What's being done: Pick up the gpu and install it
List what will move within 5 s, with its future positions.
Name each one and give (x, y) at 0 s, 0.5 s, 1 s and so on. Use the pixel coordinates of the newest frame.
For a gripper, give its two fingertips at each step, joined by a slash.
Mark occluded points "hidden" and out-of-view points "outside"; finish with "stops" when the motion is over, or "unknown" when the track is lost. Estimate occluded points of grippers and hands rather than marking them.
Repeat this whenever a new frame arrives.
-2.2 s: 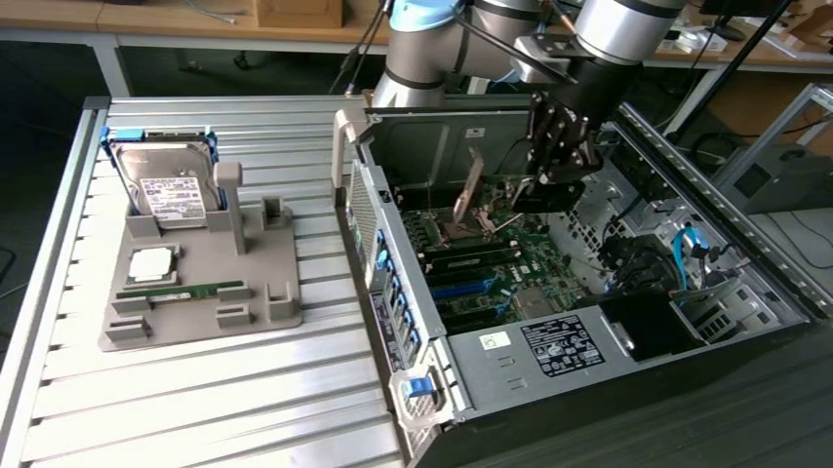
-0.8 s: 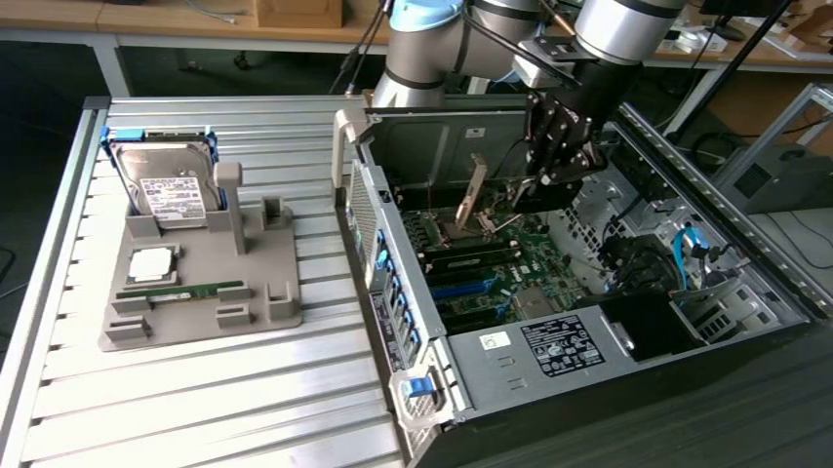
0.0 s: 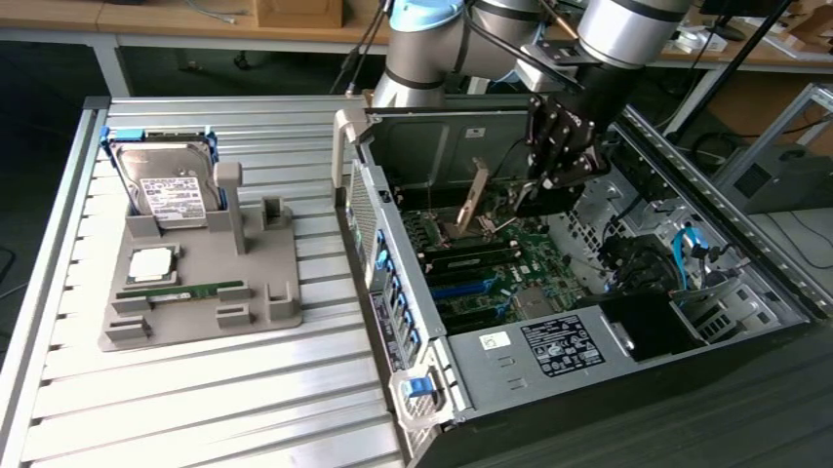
graphics card with metal bracket: (523, 199) (522, 202) (521, 203) (520, 205) (518, 205) (516, 207) (513, 209) (513, 212) (513, 215) stops
gripper: (530, 184)/(537, 194) (529, 186)/(536, 196) (528, 189)/(534, 199) (527, 190)/(534, 200) (526, 191)/(533, 201) (523, 192)/(530, 202) (521, 193)/(527, 203) (521, 195)/(527, 206) (521, 199)/(528, 209) stops

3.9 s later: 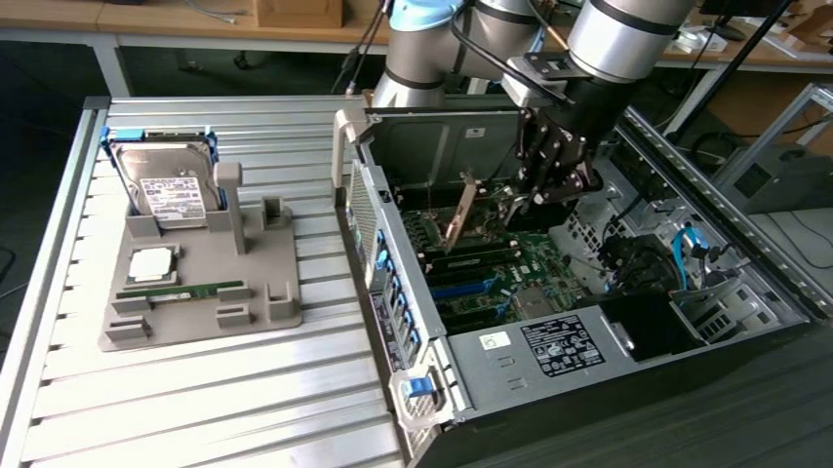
graphics card with metal bracket: (513, 214) (512, 217) (510, 219) (509, 222) (508, 224) (505, 226) (503, 228) (500, 230) stops
gripper: (521, 198)/(528, 208) (521, 201)/(528, 211) (521, 203)/(527, 214) (519, 205)/(526, 216) (518, 208)/(524, 219) (515, 211)/(521, 222) (513, 212)/(519, 223) (510, 214)/(517, 225) (508, 215)/(514, 226) stops

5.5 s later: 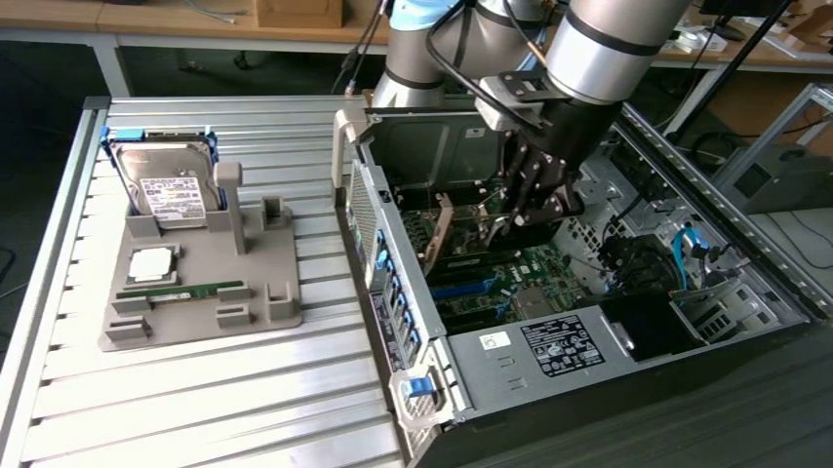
graphics card with metal bracket: (493, 235) (491, 236) (490, 237) (488, 239) (485, 240) (483, 243) (481, 246) (478, 249) (475, 251) stops
gripper: (503, 218)/(510, 229) (502, 219)/(509, 230) (501, 220)/(507, 232) (497, 222)/(503, 233) (489, 224)/(495, 235) (487, 227)/(494, 238) (486, 231)/(492, 243) (484, 232)/(490, 244) stops

